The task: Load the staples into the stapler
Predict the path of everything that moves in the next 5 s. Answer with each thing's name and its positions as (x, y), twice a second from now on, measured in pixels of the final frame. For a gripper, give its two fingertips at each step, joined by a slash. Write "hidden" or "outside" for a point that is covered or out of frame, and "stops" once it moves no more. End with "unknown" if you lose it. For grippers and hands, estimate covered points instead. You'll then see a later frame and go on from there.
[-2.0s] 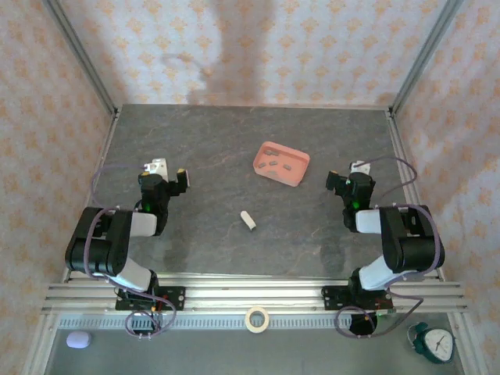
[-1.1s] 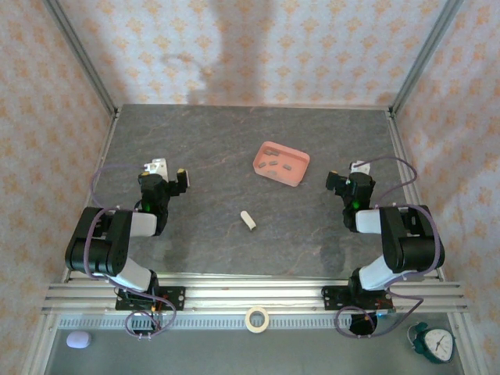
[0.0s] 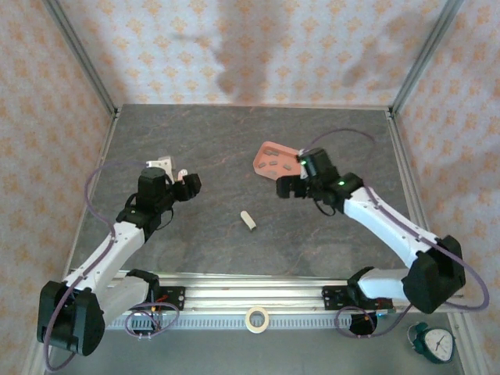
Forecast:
beige mini stapler: (248, 220) (248, 220) (248, 220) (248, 220) (255, 218) (259, 206) (258, 218) (254, 220) (253, 219) (258, 219) (263, 218)
robot's left gripper: (177, 180)/(196, 177) (181, 198)/(200, 193) (182, 202)/(200, 198) (182, 203)/(201, 198) (192, 198)/(206, 197) (235, 205)/(242, 217) (247, 211)/(250, 227) (252, 218)/(253, 231) (255, 221)/(255, 225) stops
robot's right gripper: (282, 185)/(310, 183) (244, 218)/(262, 211) (240, 218)/(254, 212) (240, 218)/(249, 213) (249, 213)/(253, 210) (258, 206)/(260, 202) (259, 221)/(259, 217) (254, 221)/(254, 217) (254, 223)/(254, 218) (257, 221)/(257, 215) (267, 217)/(267, 212)

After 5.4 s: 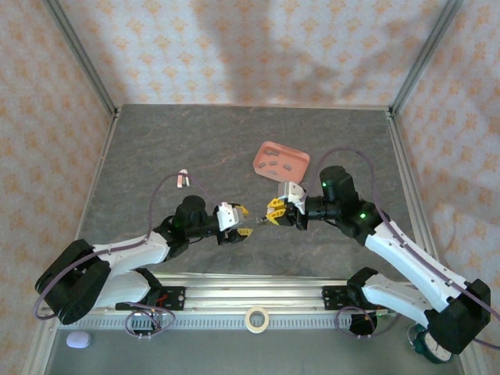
beige mini stapler: (267, 218) (267, 218) (266, 219) (265, 217) hidden hidden hidden hidden (240, 204) stops
robot's left gripper: (248, 214)/(252, 229) (258, 206)/(261, 230) (272, 213)/(273, 233) (271, 218)/(272, 226) (235, 206)/(240, 210) (234, 203)/(241, 204) (238, 207)/(244, 208) (234, 207)/(246, 207) (225, 197)/(245, 198) (179, 185)/(200, 181) (170, 185)/(191, 181)
robot's right gripper: (269, 214)/(269, 209) (268, 216)/(268, 211) (266, 218)/(266, 213) (267, 220)/(268, 206) (282, 197)/(296, 190) (287, 194)/(301, 195) (286, 194)/(300, 196) (286, 195)/(300, 197) (286, 194)/(300, 196) (285, 194)/(299, 195) (282, 194)/(296, 195)

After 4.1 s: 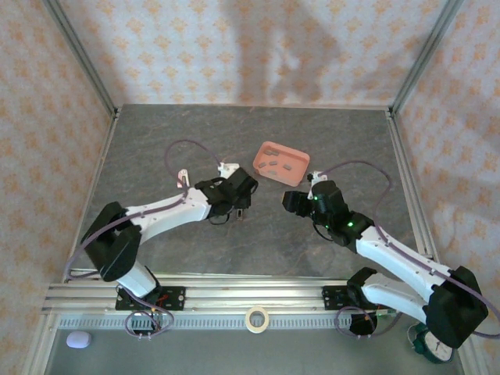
pink mini stapler: (183, 178) (183, 178) (183, 178) (183, 178) (183, 178) hidden hidden (211, 177) (222, 195) (232, 203) (234, 204)
robot's left gripper: (222, 193)/(243, 193) (171, 184)/(192, 179) (173, 184)/(193, 180) (175, 177)/(193, 174) (178, 177)/(193, 174) (180, 182)/(193, 179) (182, 183)/(190, 182) (205, 181)/(212, 183) (221, 196)/(225, 202) (230, 203)/(231, 210) (230, 203)/(231, 210)
robot's right gripper: (286, 195)/(300, 196) (285, 195)/(299, 196) (282, 195)/(296, 195) (281, 194)/(296, 194) (278, 198)/(292, 197) (276, 199)/(289, 197) (277, 198)/(290, 197) (268, 185)/(282, 183) (251, 182)/(263, 181) (233, 203)/(244, 202) (234, 207)/(240, 206)

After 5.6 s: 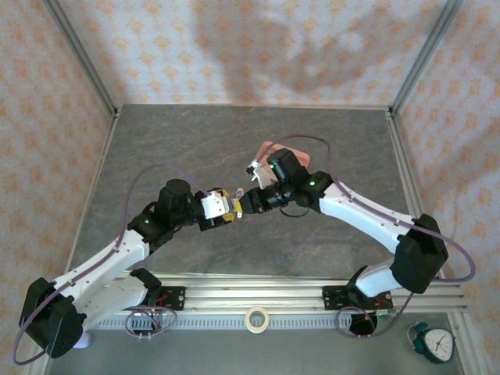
pink mini stapler: (236, 205) (252, 212) (255, 217) (255, 219) (255, 220) (256, 210) (257, 201) (257, 199) (257, 200) (259, 204) (260, 208)
robot's left gripper: (229, 197)/(234, 213) (237, 201)/(242, 218) (245, 213)/(247, 229) (247, 216)/(248, 230) (249, 220)/(250, 225) (252, 213)/(253, 218) (257, 203)/(258, 208) (257, 204)/(258, 209) (257, 206)/(258, 211) (258, 209)/(259, 214) (255, 209)/(256, 217)
robot's right gripper: (239, 207)/(243, 206) (260, 212)/(262, 207) (266, 220)/(266, 214) (263, 222)/(263, 217) (262, 222)/(262, 216) (264, 221)/(268, 204) (259, 215)/(265, 199) (259, 214)/(263, 199) (259, 211)/(262, 200) (259, 212)/(262, 199) (261, 213)/(262, 206)

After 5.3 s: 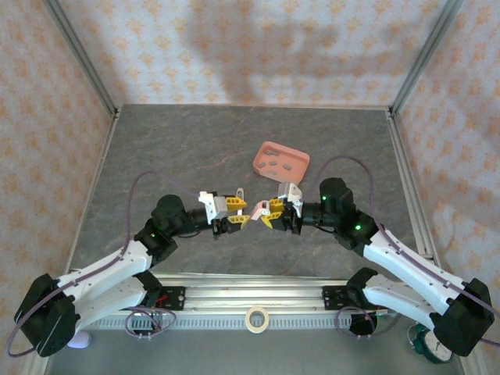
pink mini stapler: (261, 210) (257, 203) (254, 203) (251, 203) (253, 205) (256, 203) (255, 189) (251, 182) stops
robot's left gripper: (247, 205)/(250, 216) (243, 206)/(248, 225) (242, 198)/(249, 218) (242, 195)/(250, 213) (225, 179)/(238, 196) (234, 169)/(249, 188) (216, 164)/(239, 179) (230, 170)/(245, 178) (241, 166)/(249, 174) (245, 167)/(251, 174) (248, 171)/(250, 173)
robot's right gripper: (263, 216)/(265, 209) (261, 211)/(263, 206) (256, 209)/(258, 205) (255, 211)/(257, 207) (258, 218)/(261, 215) (259, 218)/(262, 215) (256, 201)/(259, 200) (250, 196)/(253, 195) (250, 194)/(252, 192) stops

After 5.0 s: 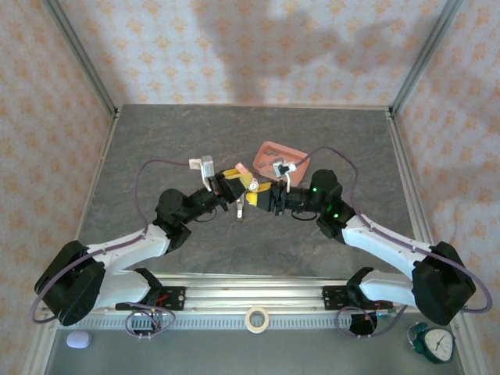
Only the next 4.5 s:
pink mini stapler: (248, 179) (225, 180) (209, 200) (216, 209) (221, 208) (223, 207) stops
robot's left gripper: (248, 171)/(250, 173) (224, 169)/(227, 170) (203, 191)/(207, 191) (214, 201)/(218, 201) (219, 200)/(223, 200) (221, 197)/(226, 197) (218, 193)/(229, 193) (196, 183)/(219, 181) (183, 189)/(208, 186) (181, 190)/(206, 186)
robot's right gripper: (248, 195)/(249, 192) (254, 194)/(262, 189) (256, 199)/(265, 195) (257, 200)/(267, 197) (258, 200)/(268, 197) (258, 200)/(268, 197) (260, 201)/(271, 197) (265, 189)/(279, 186) (273, 165)/(287, 163) (286, 170)/(298, 167)

